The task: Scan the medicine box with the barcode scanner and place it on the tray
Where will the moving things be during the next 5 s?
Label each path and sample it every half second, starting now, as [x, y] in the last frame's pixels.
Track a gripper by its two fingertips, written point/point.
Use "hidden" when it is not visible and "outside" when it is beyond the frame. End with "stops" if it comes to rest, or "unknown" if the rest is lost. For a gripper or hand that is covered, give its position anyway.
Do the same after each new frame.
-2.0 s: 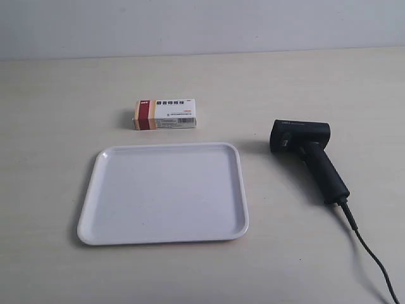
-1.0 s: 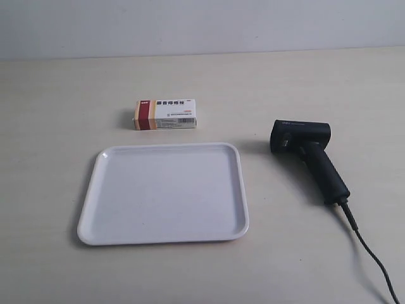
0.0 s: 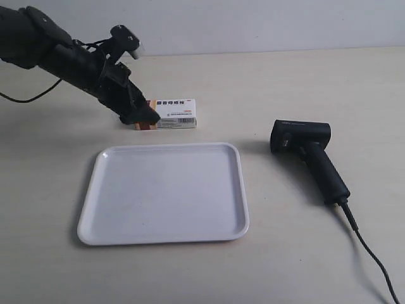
white and red medicine box: [165, 114] [169, 107] [172, 100] [154, 122] [147, 123] [147, 122] [148, 124] [149, 136] [146, 146] [146, 153] [160, 169]
black corded barcode scanner: [311, 157] [311, 157] [311, 157] [311, 157] [311, 157] [311, 156] [312, 151] [305, 142] [304, 148] [305, 146] [307, 162]
robot's left gripper: [141, 97]/[159, 122] [159, 98]/[174, 129] [167, 101]/[173, 120] [155, 109]/[151, 139] [151, 111]/[151, 144] [151, 110]/[151, 143] [151, 110]/[151, 143] [156, 126]/[154, 156] [150, 138]/[148, 167] [148, 138]/[146, 168] [159, 155]/[159, 183]
robot's right gripper: outside outside outside [327, 130]/[357, 134] [286, 133]/[330, 136] [281, 153]/[327, 149] [295, 148]/[326, 145] [276, 146]/[305, 131] [279, 146]/[309, 130] [288, 142]/[320, 125] [288, 168]/[318, 156]

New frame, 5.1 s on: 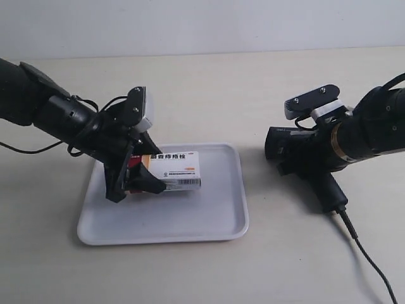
robot's left gripper: [164, 162]/[164, 190] [163, 159]/[163, 205] [152, 88]/[160, 123] [100, 96]/[101, 98] [35, 197]/[37, 198] outside outside outside stops
robot's right gripper: [287, 168]/[317, 157] [280, 130]/[335, 120] [386, 36]/outside outside outside outside outside outside outside outside outside

